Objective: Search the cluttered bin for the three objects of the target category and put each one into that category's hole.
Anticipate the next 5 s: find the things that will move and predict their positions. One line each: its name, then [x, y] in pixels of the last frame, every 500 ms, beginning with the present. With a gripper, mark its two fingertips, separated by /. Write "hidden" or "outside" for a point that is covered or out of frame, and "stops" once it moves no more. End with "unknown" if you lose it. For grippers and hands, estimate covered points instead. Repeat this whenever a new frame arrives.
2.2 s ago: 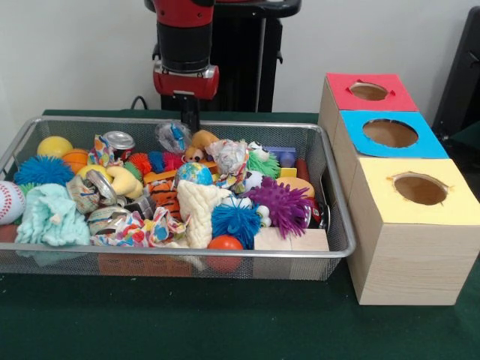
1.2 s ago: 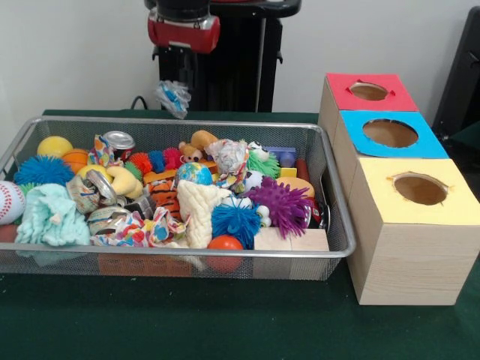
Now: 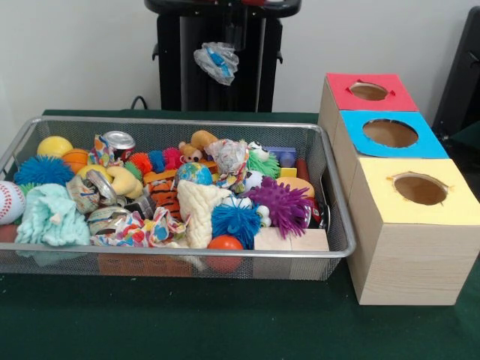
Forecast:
crumpled clear plastic with blue label: [217, 62] [247, 67] [273, 77] [299, 82] [327, 81] [357, 78] [368, 80] [367, 88] [367, 102] [372, 103] [376, 104]
gripper: [221, 48]/[221, 48] [251, 50]/[251, 50] [280, 62]/[280, 62] [307, 67]/[307, 67] [333, 68]/[333, 68] [366, 64]/[366, 64] [389, 62]/[389, 62] [385, 70]/[385, 70] [380, 94]/[380, 94] [390, 100]/[390, 100] [392, 99]/[392, 99]

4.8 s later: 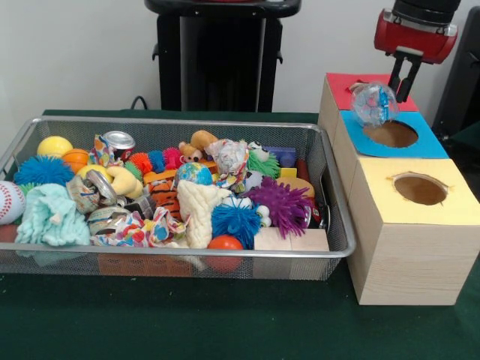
crumpled clear plastic with blue label: [374, 103] [377, 104] [391, 118] hidden hidden hidden hidden hidden hidden hidden hidden
gripper: [392, 99]/[392, 99] [393, 99]/[393, 99] [407, 106]/[407, 106] [420, 118]/[402, 113] [422, 119]/[393, 110] [406, 101]/[376, 92] [282, 59]/[252, 50] [96, 46]/[67, 36] [85, 83]/[57, 76] [131, 113]/[103, 109] [138, 99]/[111, 97]

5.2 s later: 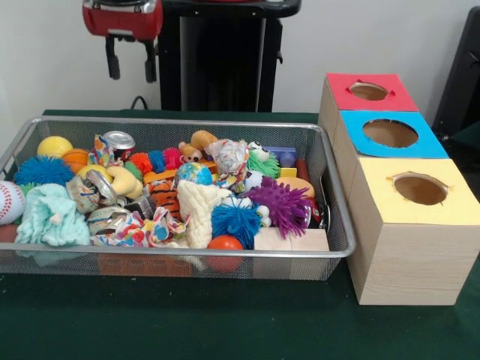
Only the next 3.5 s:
gripper: [141, 85]/[114, 83] [164, 53]/[157, 53] [183, 53]/[183, 53] [222, 60]/[208, 61] [258, 64]/[234, 67] [267, 63]/[243, 67] [263, 67]/[238, 70] [265, 80]/[240, 83]

